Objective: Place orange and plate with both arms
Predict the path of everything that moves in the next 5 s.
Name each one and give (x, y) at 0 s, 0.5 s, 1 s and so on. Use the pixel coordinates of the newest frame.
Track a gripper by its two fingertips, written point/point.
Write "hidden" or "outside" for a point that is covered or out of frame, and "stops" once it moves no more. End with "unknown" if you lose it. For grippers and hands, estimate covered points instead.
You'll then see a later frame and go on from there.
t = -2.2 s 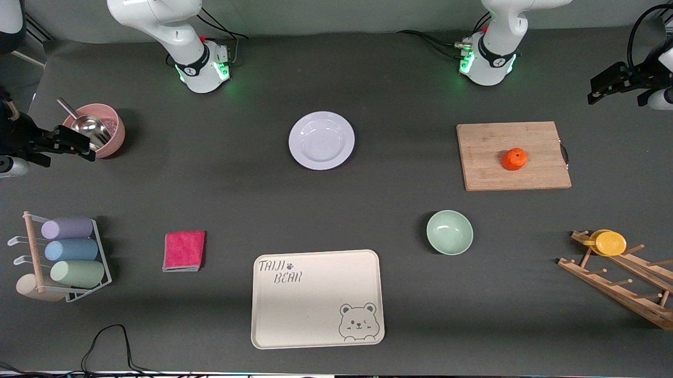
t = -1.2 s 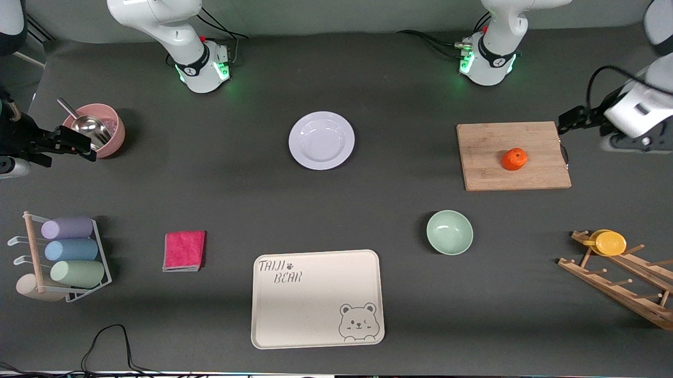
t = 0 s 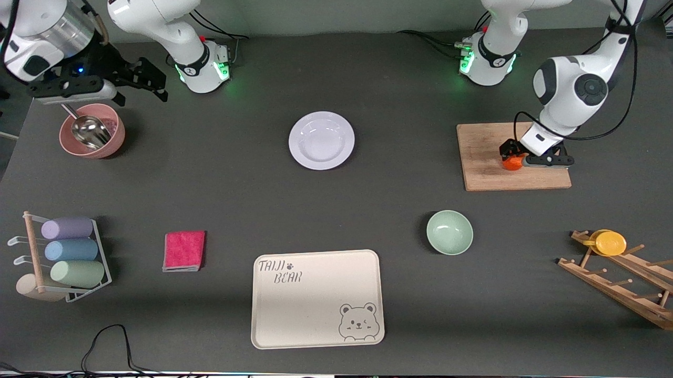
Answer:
orange: (514, 159) (514, 159) (515, 158) (512, 153) (469, 131) hidden hidden (324, 133) stops
robot's left gripper: (504, 159)/(533, 159) (498, 162)/(525, 163) (501, 164)/(521, 164) (507, 157)/(529, 157) (473, 133)/(497, 129) (391, 110)/(415, 104) (335, 111)/(357, 106) (319, 136)/(339, 131) (313, 140)/(332, 135) (310, 141)/(334, 135) (313, 160)/(340, 151)
robot's right gripper: (126, 103)/(165, 99) (139, 96)/(175, 91) (175, 111)/(198, 99) (219, 122)/(231, 108) (241, 140)/(247, 126) (252, 149)/(257, 136) (256, 147)/(260, 135) (257, 147)/(261, 136) (260, 144)/(262, 139) (261, 148)/(262, 142) (264, 151)/(266, 145)

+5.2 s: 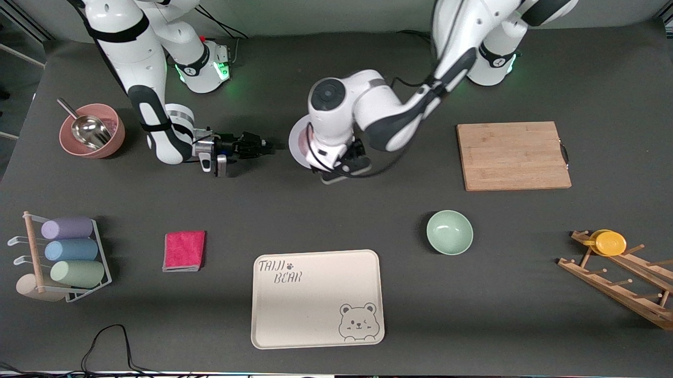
orange: (322, 135) (322, 135) (323, 135) (326, 138) (326, 140) (326, 166) (325, 233) (323, 276) stops
pale lavender plate: (322, 140) (322, 140) (324, 140) (325, 141) (325, 144) (325, 172) (323, 239) (321, 283) stops
robot's left gripper: (325, 173)/(353, 163) (403, 192)/(437, 181) (514, 198)/(553, 188) (571, 178)/(613, 170) (577, 136)/(619, 131) (573, 123)/(615, 119) (572, 128)/(615, 124) (572, 129)/(614, 125) stops
robot's right gripper: (272, 150)/(273, 145) (294, 149)/(296, 143) (301, 148)/(303, 144) (302, 148)/(303, 147) (300, 151)/(300, 150) (297, 178)/(297, 177) (293, 245)/(293, 244) (289, 289)/(289, 289) (298, 286)/(298, 286) stops

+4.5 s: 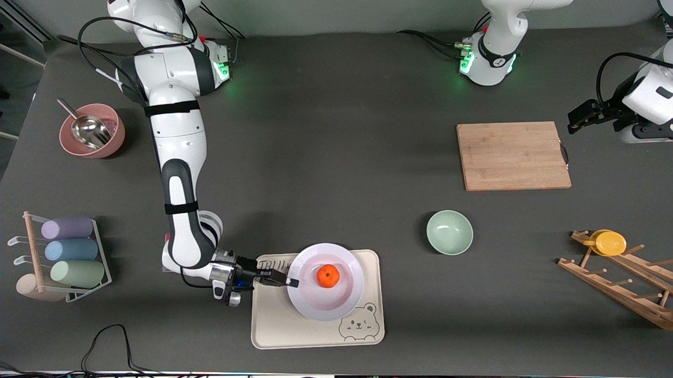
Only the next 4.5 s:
robot's right gripper: (298, 285)/(298, 284) (296, 285)/(299, 284) (294, 286)/(298, 283) (269, 290)/(278, 284) (200, 276)/(213, 268) (111, 233)/(134, 226) (64, 180)/(98, 176) (59, 168)/(97, 166) (49, 164)/(89, 164) (48, 164)/(89, 164)

